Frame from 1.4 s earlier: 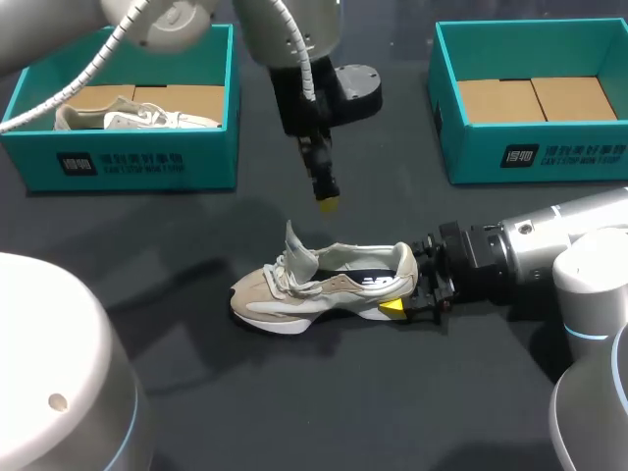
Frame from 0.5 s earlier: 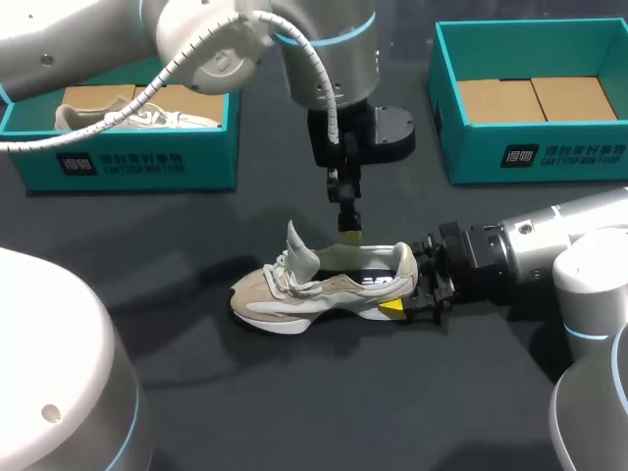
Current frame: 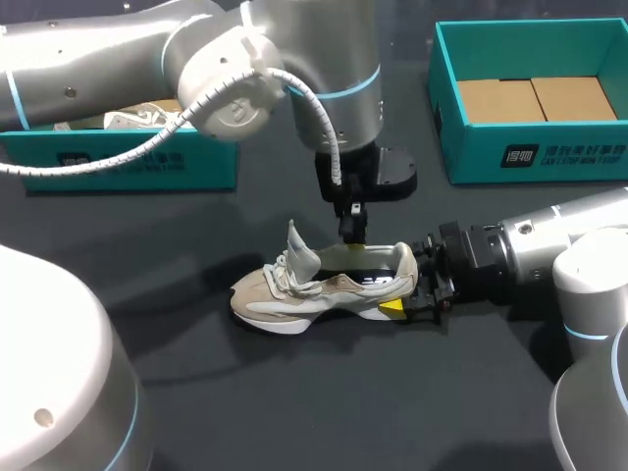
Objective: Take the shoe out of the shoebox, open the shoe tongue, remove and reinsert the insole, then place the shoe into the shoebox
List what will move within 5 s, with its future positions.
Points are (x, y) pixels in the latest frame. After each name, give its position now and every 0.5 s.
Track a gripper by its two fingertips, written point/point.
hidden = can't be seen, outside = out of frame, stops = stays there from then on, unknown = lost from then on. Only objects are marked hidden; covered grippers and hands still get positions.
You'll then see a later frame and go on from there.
blue and black insole: (322, 292) (322, 292) (322, 292) (322, 292) (322, 292) (323, 291) (323, 291) (323, 288) (323, 283) (324, 278) (325, 275)
robot's left gripper: (359, 244)/(359, 250) (353, 270)/(353, 271) (360, 275)/(360, 275) (354, 285)/(354, 286) (344, 289)/(345, 304) (346, 286)/(346, 306) (346, 283)/(347, 291) (345, 281)/(346, 283) (338, 273)/(338, 275) (342, 256)/(342, 258) (342, 254)/(342, 255)

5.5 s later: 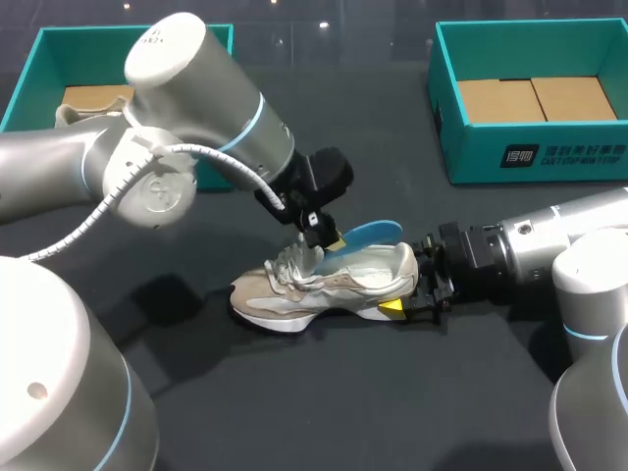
blue and black insole: (327, 265) (342, 263) (345, 266) (345, 266) (345, 266) (345, 266) (350, 263) (362, 254) (374, 243) (394, 214) (413, 164)
robot's left gripper: (339, 245)/(340, 247) (365, 244)/(368, 251) (361, 237)/(371, 260) (363, 238)/(376, 267) (366, 245)/(378, 273) (369, 249)/(379, 272) (375, 246)/(385, 266) (384, 250)/(385, 253) (414, 225)/(415, 228) (437, 206)/(437, 209) (453, 154)/(453, 156)

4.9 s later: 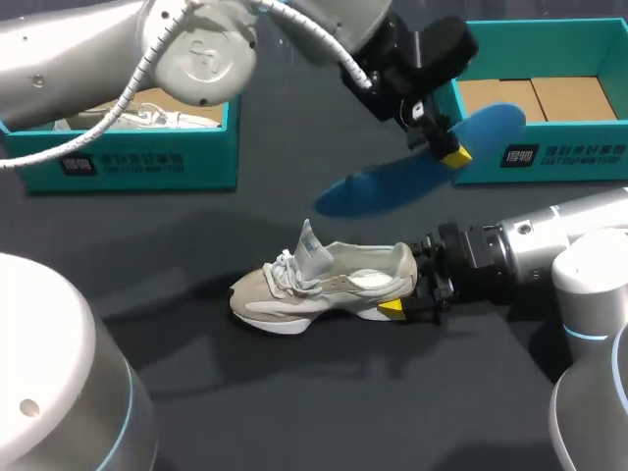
blue and black insole: (417, 165) (395, 160) (383, 139) (365, 118) (328, 94) (303, 94) (279, 94) (268, 107) (266, 129) (265, 151) (265, 150)
robot's left gripper: (462, 159)/(463, 162) (442, 151)/(443, 154) (428, 118)/(428, 121) (405, 85)/(405, 87) (361, 69)/(361, 72) (331, 41)/(331, 44) (303, 35)/(303, 38) (283, 69)/(282, 70) (288, 108)/(288, 109) (284, 112)/(284, 113) (284, 111)/(284, 112)
robot's right gripper: (379, 309)/(374, 271) (379, 309)/(374, 271) (379, 309)/(374, 271) (379, 309)/(374, 271) (379, 309)/(374, 271) (379, 309)/(374, 271) (379, 309)/(374, 271) (379, 309)/(374, 271) (379, 309)/(374, 271) (380, 309)/(375, 269) (398, 305)/(393, 264)

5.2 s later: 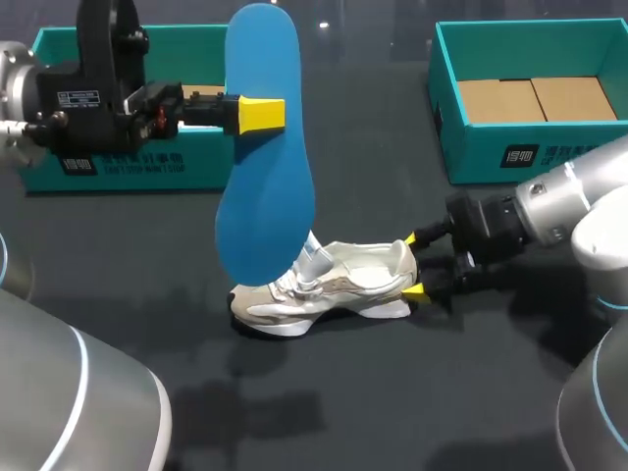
beige and white sneaker: (324, 289) (324, 289) (324, 289) (324, 289) (324, 289) (324, 289) (324, 289) (324, 289) (320, 290) (331, 275) (343, 270)
robot's right gripper: (405, 297)/(400, 258) (409, 280)/(408, 242) (407, 277)/(408, 238) (386, 272)/(392, 233) (377, 277)/(382, 236) (363, 269)/(367, 228) (353, 278)/(356, 240) (355, 281)/(355, 264) (352, 275)/(353, 274) (364, 273)/(366, 271) (377, 274)/(378, 273)

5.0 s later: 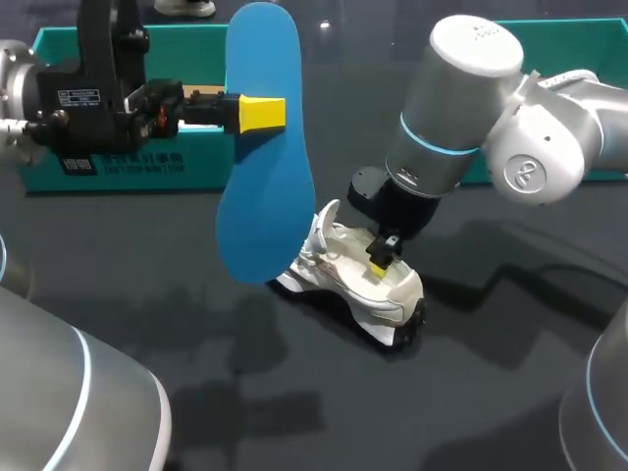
blue and black insole: (265, 149) (265, 149) (265, 149) (265, 149) (265, 149) (265, 149) (265, 149) (265, 149) (265, 149) (266, 143) (267, 129)
robot's right gripper: (377, 274)/(378, 273) (373, 273)/(375, 273) (373, 275)/(375, 275) (364, 283)/(366, 283) (359, 288)/(361, 288) (341, 285)/(370, 287) (360, 262)/(407, 270) (362, 230)/(405, 244) (386, 211)/(425, 230) (408, 181)/(434, 207) (414, 166)/(430, 202)

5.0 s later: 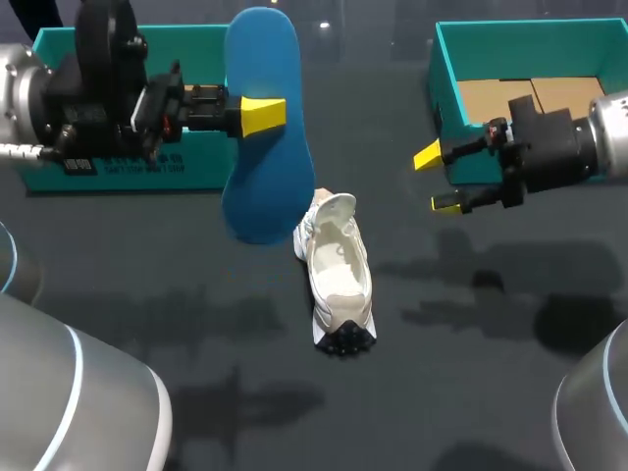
blue and black insole: (267, 129) (277, 113) (288, 120) (300, 127) (310, 133) (317, 138) (334, 146) (345, 146) (353, 146) (357, 148) (358, 150)
robot's left gripper: (285, 108)/(285, 111) (297, 109)/(298, 113) (312, 132)/(312, 136) (322, 139)/(322, 143) (329, 170)/(329, 173) (337, 168)/(337, 171) (358, 168)/(358, 170) (366, 173)/(366, 175) (375, 169)/(375, 171) (377, 173)/(377, 175) (378, 177)/(377, 179)
robot's right gripper: (414, 166)/(430, 202) (420, 156)/(430, 196) (432, 122)/(432, 168) (433, 115)/(434, 164) (436, 100)/(435, 152) (427, 99)/(426, 148) (388, 109)/(390, 156) (375, 121)/(379, 165) (358, 135)/(361, 164) (354, 144)/(355, 158) (354, 151)/(354, 154)

